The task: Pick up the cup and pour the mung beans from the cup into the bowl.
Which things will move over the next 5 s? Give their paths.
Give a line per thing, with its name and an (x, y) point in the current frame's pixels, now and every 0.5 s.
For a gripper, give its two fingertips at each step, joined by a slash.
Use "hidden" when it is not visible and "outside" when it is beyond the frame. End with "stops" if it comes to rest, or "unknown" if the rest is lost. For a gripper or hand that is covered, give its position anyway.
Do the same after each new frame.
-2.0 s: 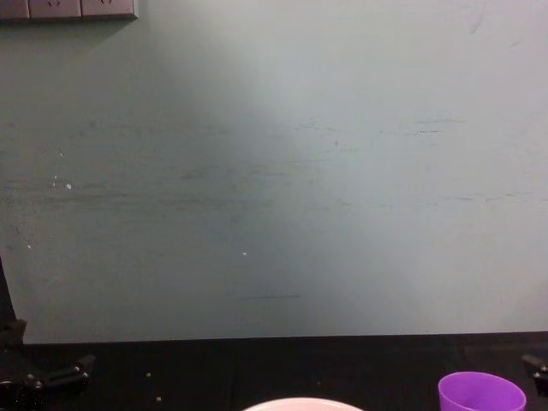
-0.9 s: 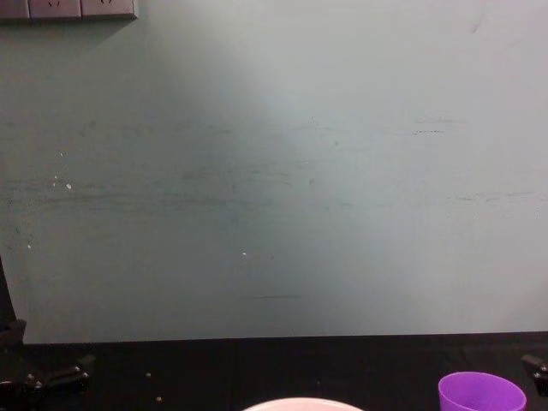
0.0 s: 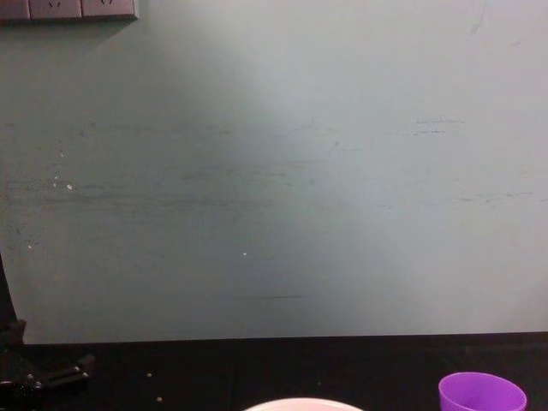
purple plastic cup: (482, 397) (482, 397) (482, 397) (482, 396) (483, 391) (495, 310) (504, 236) (506, 226) stops
right gripper: outside (469, 409)/(524, 399) (440, 409)/(497, 390) (443, 409)/(491, 387) (442, 404)/(491, 376) (452, 293)/(499, 279) (462, 210)/(507, 205) (464, 199)/(508, 196) stops

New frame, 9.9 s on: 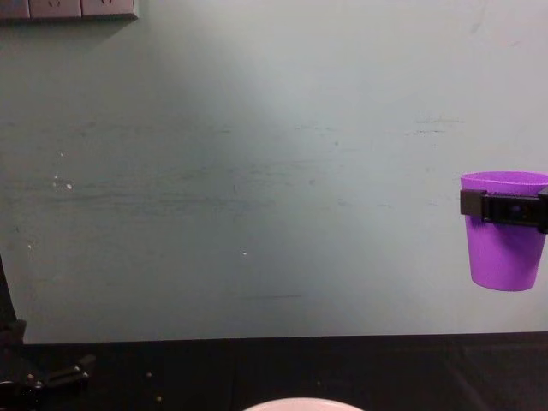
purple plastic cup: (505, 229) (505, 229) (505, 229) (505, 229) (505, 229) (505, 229) (505, 229) (521, 239) (523, 267) (512, 304) (500, 334)
right gripper: (462, 202)/(508, 199) (462, 202)/(508, 199) (462, 202)/(508, 199) (462, 202)/(508, 199) (462, 202)/(508, 199) (462, 202)/(508, 199) (462, 202)/(508, 199) (485, 211)/(529, 204) (485, 243)/(529, 226) (467, 289)/(511, 258) (450, 329)/(494, 284)

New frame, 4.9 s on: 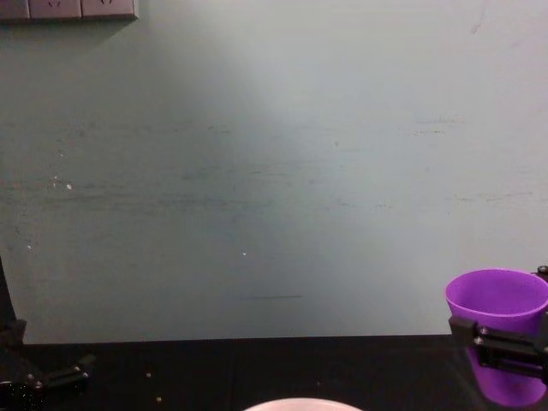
purple plastic cup: (503, 334) (487, 335) (470, 337) (449, 338) (421, 340) (393, 341) (381, 344) (379, 346) (378, 350) (378, 355) (378, 349)
mung beans: hidden hidden hidden (465, 354) (434, 354) (402, 354) (383, 362) (376, 369) (373, 375) (371, 382) (369, 380)
right gripper: (452, 326)/(497, 283) (439, 342)/(479, 285) (426, 358)/(461, 287) (411, 369)/(436, 290) (391, 372)/(401, 293) (371, 375)/(367, 297) (366, 381)/(348, 305) (367, 385)/(342, 312) (368, 389)/(340, 317) (370, 394)/(338, 323) (370, 388)/(336, 319)

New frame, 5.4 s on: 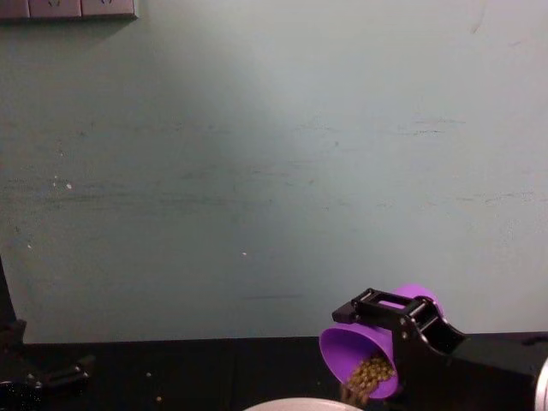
purple plastic cup: (378, 343) (378, 334) (378, 327) (379, 321) (401, 301) (454, 301) (505, 361) (493, 396) (492, 399) stops
right gripper: (370, 384)/(335, 316) (371, 375)/(331, 311) (372, 370)/(329, 309) (370, 364)/(332, 302) (381, 340)/(370, 268) (417, 325)/(444, 256) (460, 357)/(506, 319) (449, 409)/(497, 382) (447, 409)/(498, 375) (444, 409)/(498, 369) (458, 361)/(513, 326)

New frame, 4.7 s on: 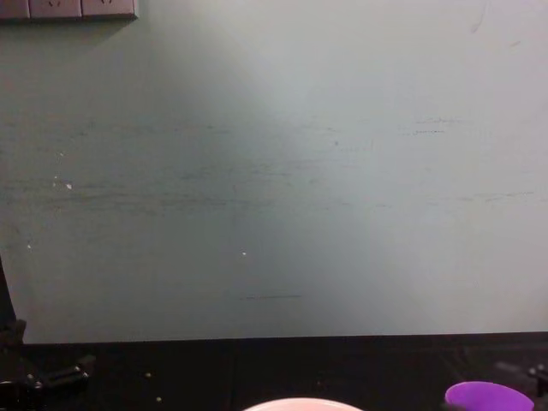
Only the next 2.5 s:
right gripper: (444, 409)/(498, 366) (468, 329)/(522, 299) (522, 289)/(546, 267) (525, 287)/(546, 266) stops

